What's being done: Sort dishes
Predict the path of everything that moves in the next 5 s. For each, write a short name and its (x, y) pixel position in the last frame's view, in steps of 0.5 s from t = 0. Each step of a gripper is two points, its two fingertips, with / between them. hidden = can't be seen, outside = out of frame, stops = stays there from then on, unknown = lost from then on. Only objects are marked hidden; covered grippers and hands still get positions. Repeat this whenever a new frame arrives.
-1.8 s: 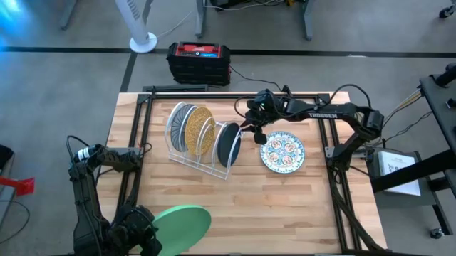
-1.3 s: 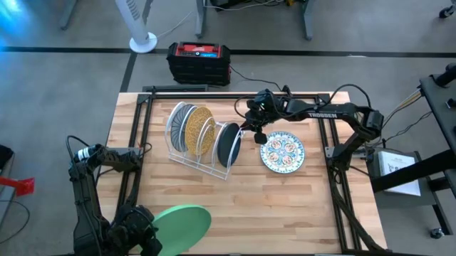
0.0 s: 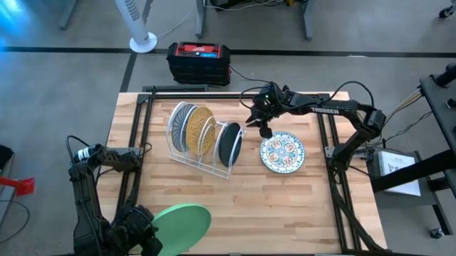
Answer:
robot's right gripper: (246, 126)/(245, 123) (243, 130)/(241, 124) (241, 128)/(240, 126) (241, 126)/(241, 126) (245, 122)/(245, 121) (251, 119)/(251, 119) (249, 118)/(249, 117) (244, 124)/(243, 117) (243, 122)/(243, 121) (244, 121)/(244, 120) (250, 115)/(250, 115)

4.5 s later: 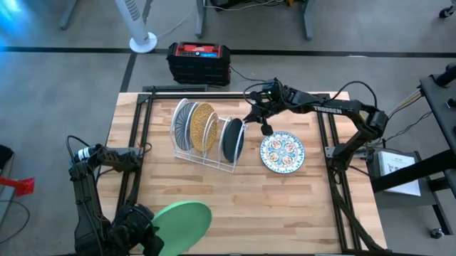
white dish rack: (208, 139) (211, 137) (211, 137) (211, 137) (211, 137) (212, 137) (215, 137) (217, 137) (217, 137) (218, 136) (221, 135)
gray striped plate: (187, 127) (189, 126) (189, 126) (189, 126) (189, 126) (189, 126) (193, 126) (195, 127) (195, 127) (195, 127) (198, 127)
yellow patterned plate: (203, 127) (205, 126) (205, 126) (205, 126) (205, 126) (206, 126) (209, 126) (212, 126) stops
dark blue plate: (233, 140) (235, 137) (235, 137) (235, 137) (235, 137) (236, 137) (239, 137) (242, 137) (242, 137) (242, 136) (245, 133)
robot's right gripper: (244, 121)/(244, 120) (250, 115)/(250, 115) (247, 111)/(247, 111) (242, 116)/(242, 116) (238, 120)/(238, 120) (242, 122)/(242, 122) (247, 123)/(247, 123) (248, 116)/(248, 116) (243, 134)/(243, 134) (247, 136)/(247, 136) (252, 131)/(252, 131)

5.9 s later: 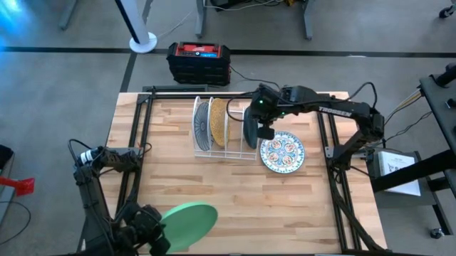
green plate: (185, 227) (194, 184) (203, 141) (200, 106) (181, 82) (178, 86) (175, 90) (169, 90) (164, 88) (162, 89) (165, 95)
robot's left gripper: (163, 223)/(164, 225) (184, 202)/(185, 204) (192, 171)/(194, 173) (165, 89)/(167, 90) (159, 88)/(161, 90) (164, 105)/(166, 106) (156, 98)/(158, 99) (149, 94)/(151, 95) (146, 93)/(148, 94) (137, 89)/(139, 90) (144, 97)/(146, 98)
robot's right gripper: (256, 120)/(256, 120) (247, 109)/(247, 109) (261, 88)/(261, 88) (259, 107)/(259, 107) (242, 121)/(242, 121) (239, 129)/(239, 129) (235, 134)/(235, 134) (214, 138)/(214, 138) (209, 135)/(209, 135) (196, 139)/(196, 139) (193, 119)/(193, 119)

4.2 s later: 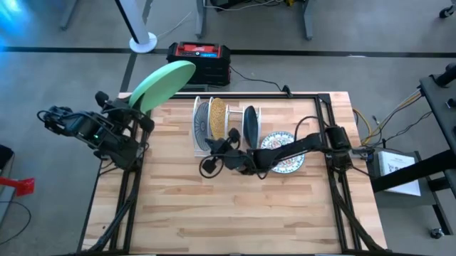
green plate: (162, 87) (161, 91) (173, 102) (184, 108) (186, 109) (188, 109) (191, 109) (194, 107) (196, 101) (199, 98) (201, 94)
robot's left gripper: (143, 91)/(145, 93) (137, 90)/(139, 91) (151, 101)/(152, 103) (166, 111)/(167, 112) (163, 106)/(165, 107) (168, 109)/(169, 110) (172, 112)/(173, 113) (173, 113)/(179, 118) (167, 111)/(178, 122) (160, 109)/(173, 124) (150, 103)/(164, 118)
robot's right gripper: (206, 139)/(206, 139) (196, 133)/(196, 133) (193, 118)/(193, 118) (189, 126)/(195, 125) (195, 124)/(202, 125) (195, 110)/(202, 112) (192, 106)/(195, 107) (191, 106)/(192, 107) (192, 105)/(192, 105) (196, 102)/(196, 102) (195, 109)/(195, 109)

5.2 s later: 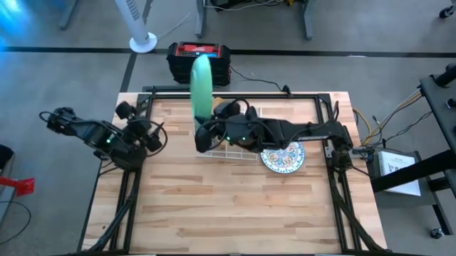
green plate: (202, 93) (214, 99) (216, 102) (216, 96) (216, 95) (215, 94) (215, 93) (215, 92) (215, 91) (218, 94) (224, 102)
robot's left gripper: (152, 107)/(164, 122) (161, 125)/(163, 128) (170, 138)/(170, 138) (174, 128)/(174, 128) (177, 114)/(177, 114) (187, 116)/(187, 116) (193, 122)/(193, 122) (196, 121)/(196, 121) (197, 119)/(197, 119) (200, 120)/(200, 120) (201, 118)/(201, 118)
robot's right gripper: (199, 115)/(199, 115) (211, 124)/(212, 123) (214, 126)/(215, 126) (215, 121)/(215, 121) (215, 121)/(215, 121) (211, 122)/(211, 122) (212, 119)/(212, 119) (212, 117)/(212, 117) (211, 116)/(212, 116) (214, 116)/(214, 116) (217, 121)/(217, 121)

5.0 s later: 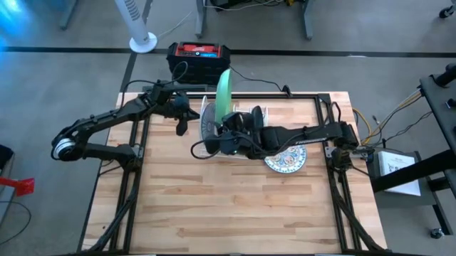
green plate: (224, 102) (222, 103) (222, 103) (223, 103) (223, 102) (220, 103) (217, 104) stops
white dish rack: (233, 132) (234, 132) (234, 132) (234, 132) (235, 132) (232, 129) (229, 125) (226, 122) stops
gray striped plate: (210, 127) (210, 127) (210, 127) (211, 127) (212, 127) (209, 125) (206, 122) stops
dark blue plate: (257, 127) (258, 127) (258, 127) (258, 127) (259, 127) (256, 124) (252, 120) (249, 117) stops
robot's left gripper: (201, 118)/(201, 118) (202, 120)/(202, 120) (202, 120)/(202, 120) (200, 121)/(200, 121) (205, 119)/(205, 119) (196, 110)/(196, 110) (192, 110)/(192, 110) (185, 118)/(185, 118) (190, 138)/(190, 138) (195, 139)/(195, 139) (200, 135)/(200, 135)

